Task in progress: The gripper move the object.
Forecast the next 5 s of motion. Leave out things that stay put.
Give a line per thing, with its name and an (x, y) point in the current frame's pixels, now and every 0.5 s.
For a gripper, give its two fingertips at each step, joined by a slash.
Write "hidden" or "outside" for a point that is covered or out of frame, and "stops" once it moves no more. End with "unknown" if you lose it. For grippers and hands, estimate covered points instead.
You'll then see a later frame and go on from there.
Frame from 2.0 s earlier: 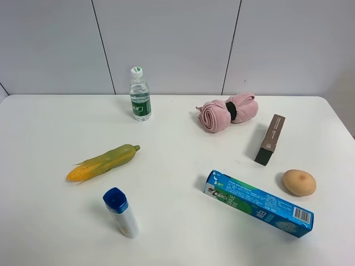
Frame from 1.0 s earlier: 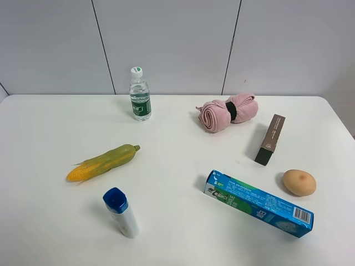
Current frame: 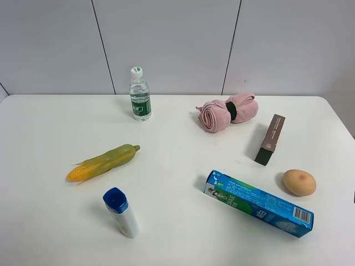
tan potato: (300, 183) (300, 183) (300, 183) (300, 183) (300, 183) (300, 183) (300, 183) (298, 185) (276, 144) (247, 102) (186, 95)
black robot gripper: outside (352, 172)/(354, 172) (332, 166)/(354, 165) (308, 167)/(349, 164) (292, 176)/(336, 172) (282, 187)/(323, 183) (278, 190)/(319, 185) (291, 190)/(307, 181) (270, 150)/(284, 140) (240, 110)/(254, 99) (182, 103)/(194, 92)

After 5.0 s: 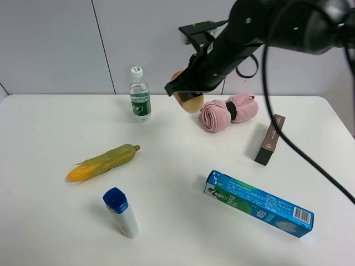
tan potato: (187, 92) (173, 130) (175, 139) stops
black robot gripper: (183, 100)/(195, 89) (170, 134)/(180, 126) (172, 142)/(181, 134) (163, 147)/(189, 129) (169, 134)/(201, 112) (181, 113)/(218, 89) (233, 71)/(276, 51) (330, 41)/(354, 23) outside outside outside

